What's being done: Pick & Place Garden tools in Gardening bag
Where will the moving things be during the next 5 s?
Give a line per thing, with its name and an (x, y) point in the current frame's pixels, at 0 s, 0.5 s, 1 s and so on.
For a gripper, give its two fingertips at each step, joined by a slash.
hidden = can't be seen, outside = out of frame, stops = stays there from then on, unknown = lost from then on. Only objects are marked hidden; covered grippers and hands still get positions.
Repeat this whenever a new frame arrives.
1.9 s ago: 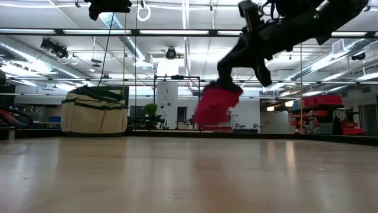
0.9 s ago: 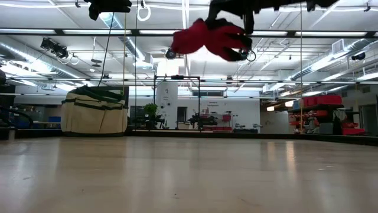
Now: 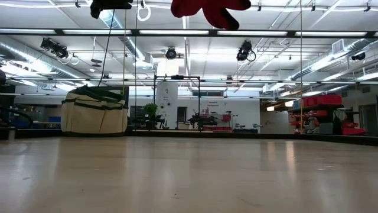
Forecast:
robot's left gripper: (131, 8)/(133, 2) (137, 1)/outside (155, 3)/outside (168, 3)/outside (179, 5)/outside (184, 4)/outside (192, 9)/outside (206, 4)/outside (213, 3)/outside (213, 8)/outside (213, 7)/outside

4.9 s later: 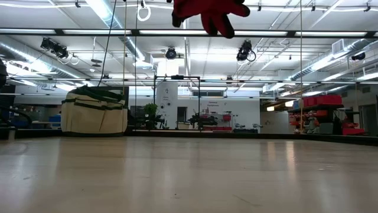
red and black gardening glove: (211, 8) (210, 8) (209, 9) (209, 8) (208, 8) (208, 9) (195, 5) (169, 1) (140, 0) (114, 1) (99, 6)
robot's left gripper: (213, 7)/outside (213, 3)/outside outside outside outside outside outside outside outside outside outside

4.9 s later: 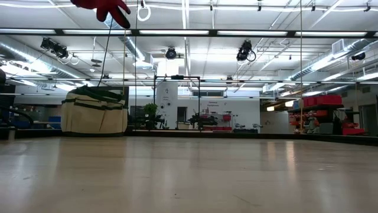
red and black gardening glove: (102, 4) (95, 20) (95, 30) (97, 34) (102, 42) (104, 51) (103, 54) (105, 54) (109, 56) (104, 68) (99, 70)
robot's left gripper: outside (105, 13)/(106, 12) (100, 24)/(101, 23) (105, 26)/(106, 26) (111, 34)/(112, 34) (114, 44)/(115, 43) (110, 47)/(111, 47) (113, 44)/(114, 44) (117, 49)/(118, 49) (110, 64)/(111, 64) (107, 67)/(108, 67)

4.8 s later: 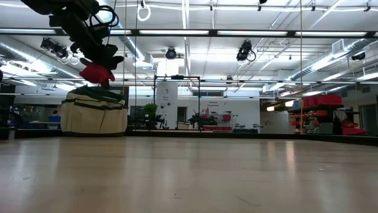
red and black gardening glove: (99, 71) (100, 69) (99, 70) (100, 76) (100, 86) (99, 86) (96, 88) stops
robot's left gripper: (108, 67)/(109, 67) (109, 64)/(110, 64) (108, 65)/(109, 66) (106, 65)/(110, 67) (105, 65)/(110, 67) (108, 65)/(114, 66) (114, 53)/(119, 53) (116, 52)/(122, 53) (136, 43)/(137, 43) (143, 33)/(143, 33) (146, 21)/(146, 21)

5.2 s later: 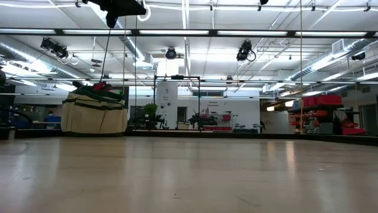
robot's left gripper: (146, 13)/(146, 13) (138, 14)/(138, 14) (129, 30)/(129, 30) (119, 44)/(119, 44) (107, 43)/(107, 43) (101, 43)/(101, 42) (95, 46)/(95, 46) (97, 54)/(97, 54) (98, 51)/(98, 51) stops

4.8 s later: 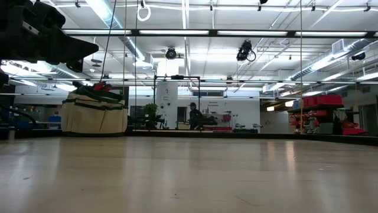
robot's right gripper: outside outside outside outside (298, 6)/(298, 7) (299, 30)/(298, 31) (299, 50)/(299, 50) (302, 53)/(302, 53) (301, 54)/(300, 54) (301, 50)/(301, 50) (301, 50)/(301, 50)

